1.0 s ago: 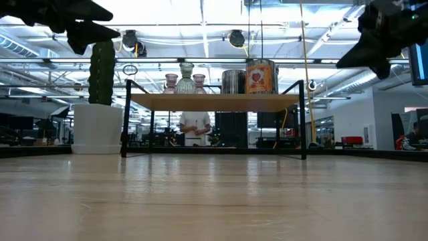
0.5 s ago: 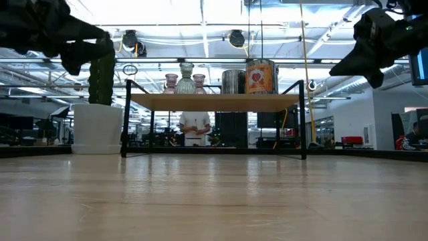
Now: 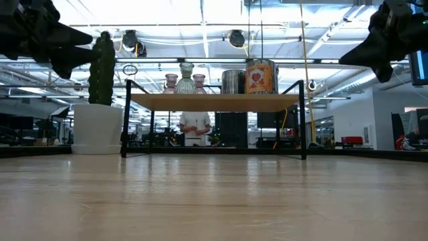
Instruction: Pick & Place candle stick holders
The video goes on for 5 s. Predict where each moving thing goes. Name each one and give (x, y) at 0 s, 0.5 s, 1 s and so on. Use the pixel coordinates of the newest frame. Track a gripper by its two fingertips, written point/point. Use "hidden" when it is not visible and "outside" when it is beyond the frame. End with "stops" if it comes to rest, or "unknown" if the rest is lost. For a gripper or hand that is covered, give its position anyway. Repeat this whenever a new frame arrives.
robot's right gripper: (341, 61)/(341, 61) (329, 72)/(329, 73) (329, 83)/(329, 83) (333, 90)/(333, 90) (330, 78)/(330, 78) stops

